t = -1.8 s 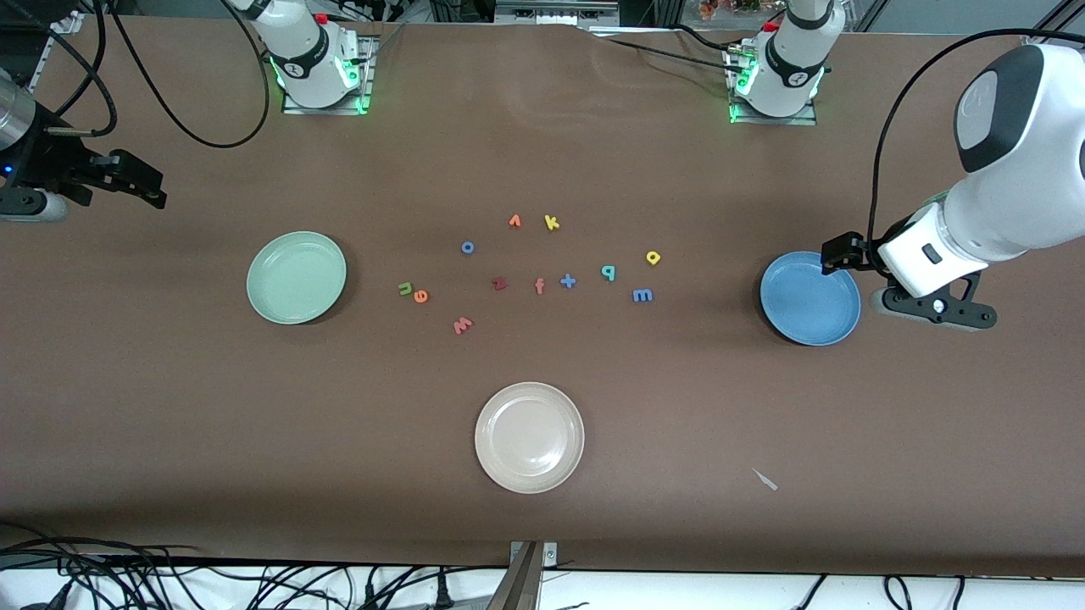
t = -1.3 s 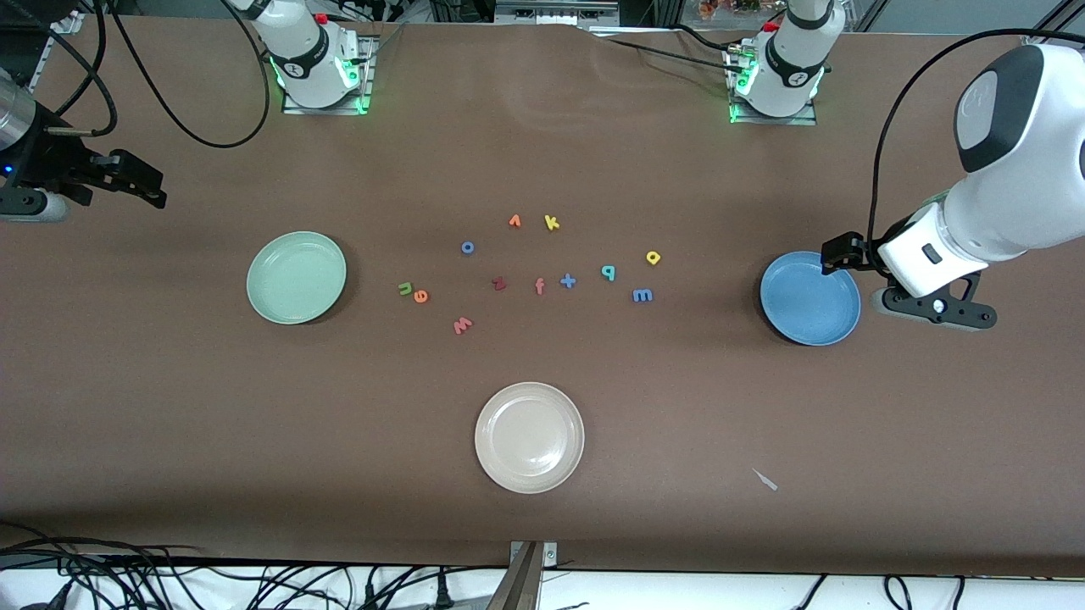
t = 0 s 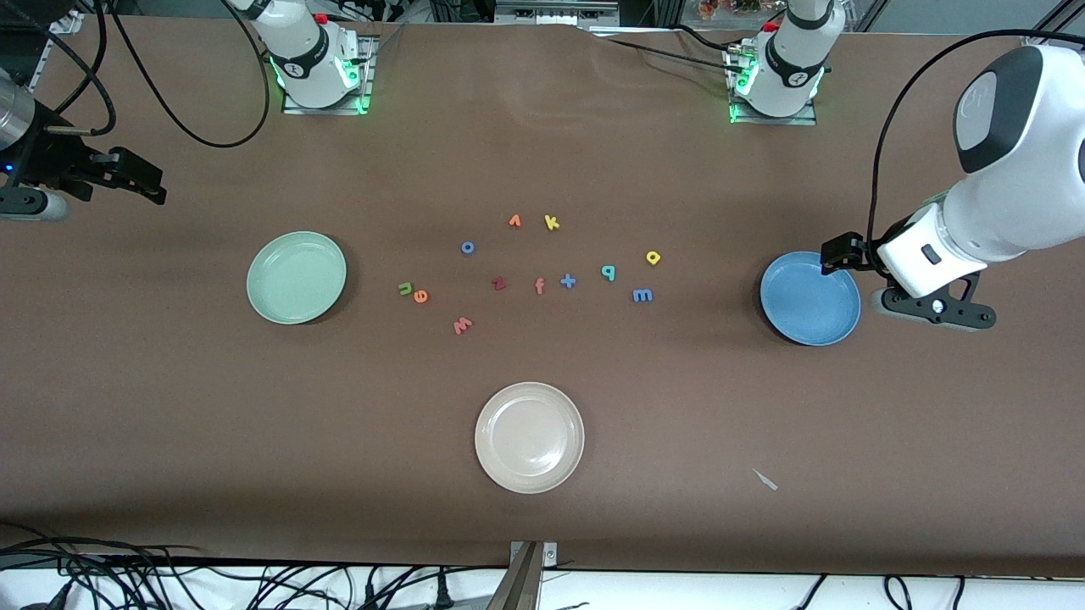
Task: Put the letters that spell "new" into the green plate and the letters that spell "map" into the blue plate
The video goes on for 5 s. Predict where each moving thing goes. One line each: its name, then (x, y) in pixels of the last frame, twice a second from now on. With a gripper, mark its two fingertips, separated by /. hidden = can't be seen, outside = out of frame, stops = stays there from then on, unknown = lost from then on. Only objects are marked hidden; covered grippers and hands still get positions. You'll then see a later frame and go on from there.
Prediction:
robot's left gripper: (825, 268)/(886, 280) (825, 268)/(886, 280) (825, 268)/(886, 280) (825, 268)/(886, 280) (825, 268)/(886, 280) (825, 268)/(885, 280) (824, 268)/(885, 280) (823, 268)/(884, 280) (810, 267)/(869, 279) (761, 268)/(817, 278) (709, 276)/(760, 279)
robot's right gripper: (93, 195)/(160, 198) (94, 194)/(161, 197) (95, 192)/(162, 195) (108, 174)/(170, 188) (147, 173)/(205, 188) (260, 209)/(307, 232) (327, 225)/(361, 257) (372, 246)/(394, 280) (398, 268)/(413, 300) (414, 277)/(425, 304) (421, 290)/(427, 307)

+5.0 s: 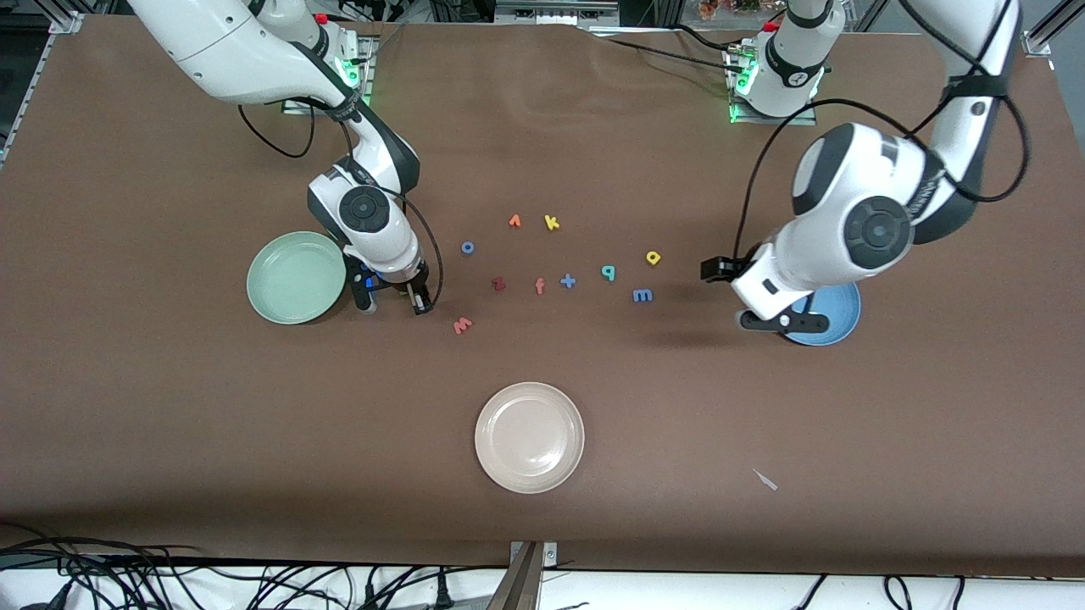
robot's left gripper: (710, 276)/(761, 280) (674, 266)/(722, 266) (664, 258)/(709, 258) (661, 254)/(706, 254) (650, 257)/(693, 257) (634, 257)/(672, 256) (638, 256)/(667, 255) (645, 255)/(659, 255) (649, 260)/(663, 260) (716, 270)/(732, 270) (777, 284)/(794, 286)
robot's right gripper: (421, 290)/(427, 307) (411, 301)/(414, 312) (353, 294)/(361, 304) (282, 279)/(291, 289) (279, 257)/(302, 281) (328, 253)/(359, 280) (389, 264)/(411, 293) (397, 275)/(415, 301) (399, 284)/(406, 293) (329, 271)/(340, 280) (280, 253)/(292, 259)

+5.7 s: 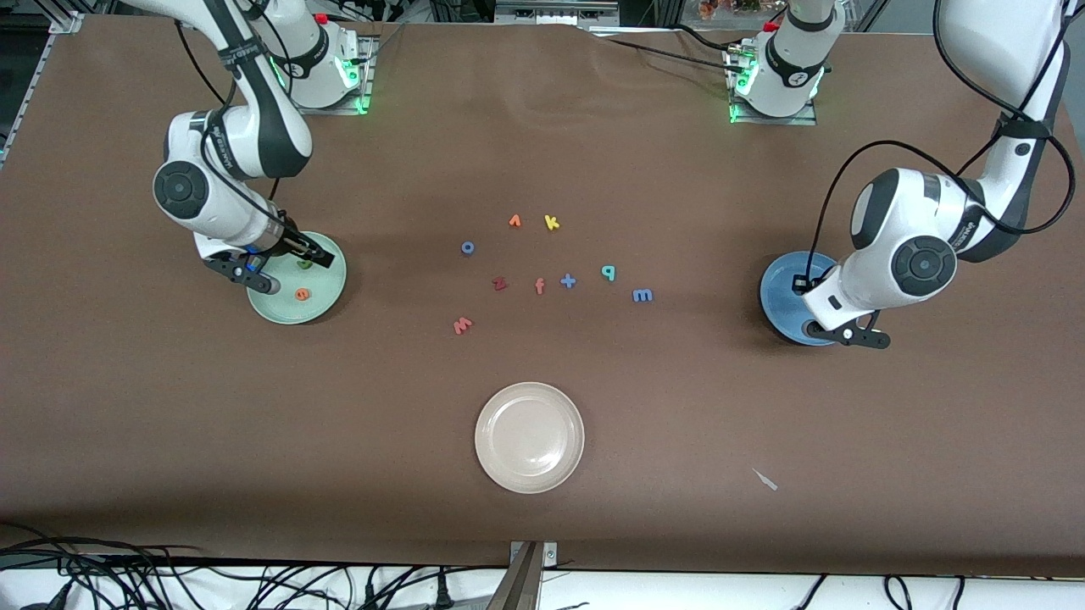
pink letter w: (461, 325) (461, 325) (461, 325) (461, 325) (460, 327) (458, 330) hidden (284, 285) (293, 252) stops
robot's left gripper: (806, 293)/(822, 296) (801, 301)/(817, 303) (794, 310)/(834, 315) (735, 311)/(782, 308) (672, 308)/(716, 296) (644, 316)/(683, 299) (628, 309)/(663, 296) (627, 301)/(662, 291) (632, 299)/(653, 293) (637, 299)/(655, 294) (726, 289)/(746, 288)
robot's right gripper: (287, 242)/(324, 261) (363, 273)/(404, 291) (436, 301)/(471, 326) (445, 312)/(473, 333) (458, 318)/(476, 337) (450, 327)/(458, 336) (358, 315)/(369, 323) (256, 279)/(269, 285) (239, 260)/(279, 275) (202, 260)/(251, 262) (147, 241)/(206, 240)

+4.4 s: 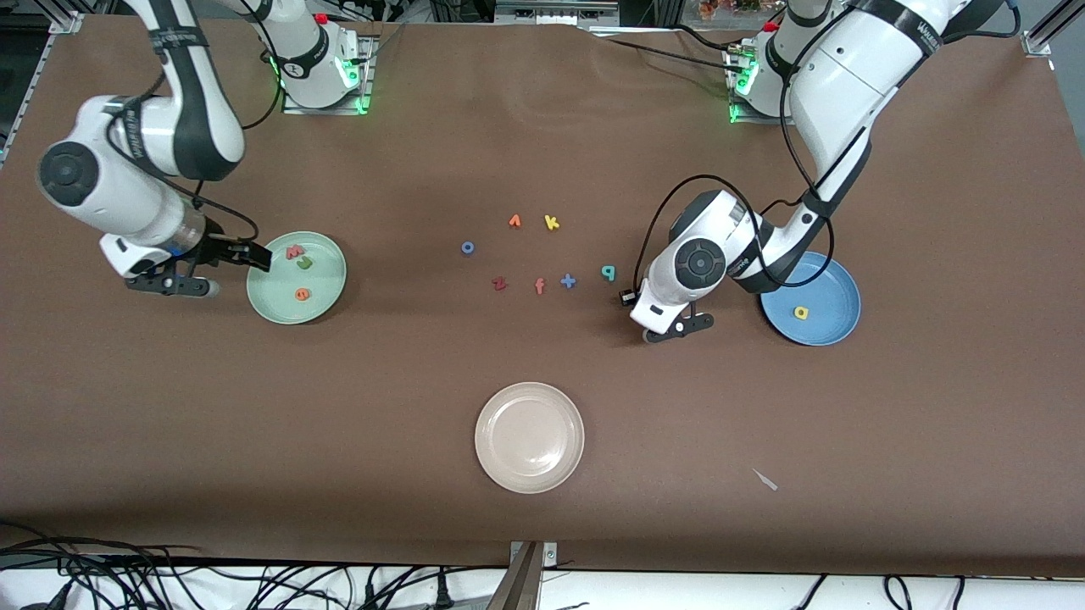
robot's left gripper: (635, 298)/(652, 294) (698, 293)/(718, 291) (774, 283)/(794, 285) (784, 284)/(802, 286) (776, 289)/(813, 294) (703, 269)/(749, 273) (603, 265)/(645, 260) (594, 271)/(630, 265) (592, 270)/(627, 265) (595, 269)/(621, 265) (599, 269)/(616, 266)
robot's right gripper: (217, 262)/(265, 267) (159, 248)/(215, 247) (105, 221)/(169, 219) (83, 206)/(148, 205) (87, 204)/(154, 201) (91, 198)/(158, 198) (89, 199)/(155, 200) (95, 200)/(161, 201) (103, 201)/(169, 200) stops

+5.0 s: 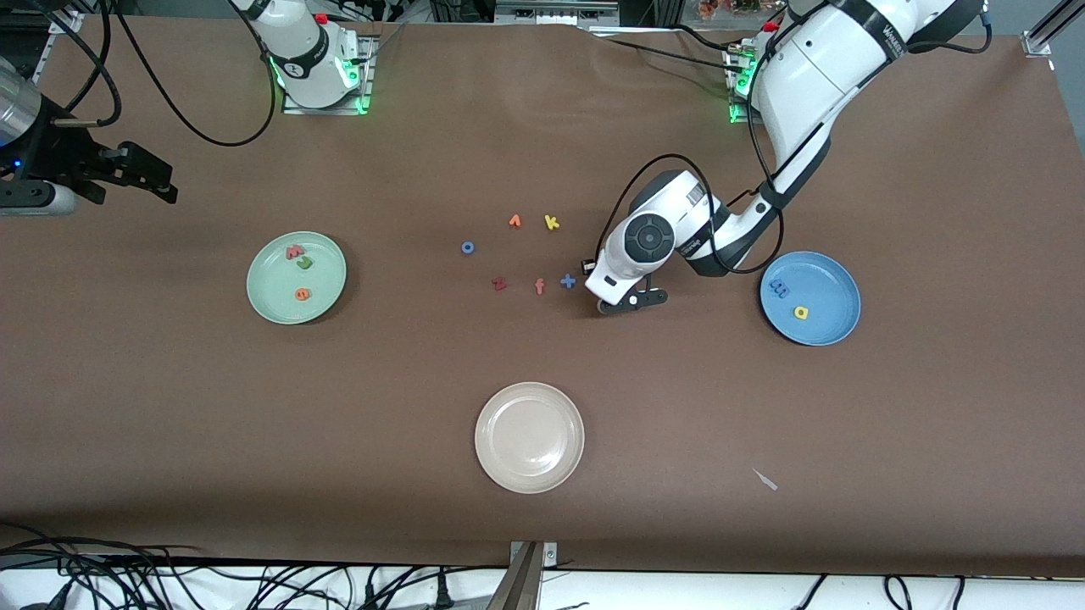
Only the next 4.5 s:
robot's left gripper: (599, 269)/(617, 266) (601, 269)/(615, 267) (659, 278)/(674, 276) (761, 282)/(777, 283) (799, 290)/(815, 291) (814, 300)/(829, 301) (812, 302)/(829, 304) (807, 311)/(849, 316) (834, 304)/(891, 310) (829, 299)/(889, 305)

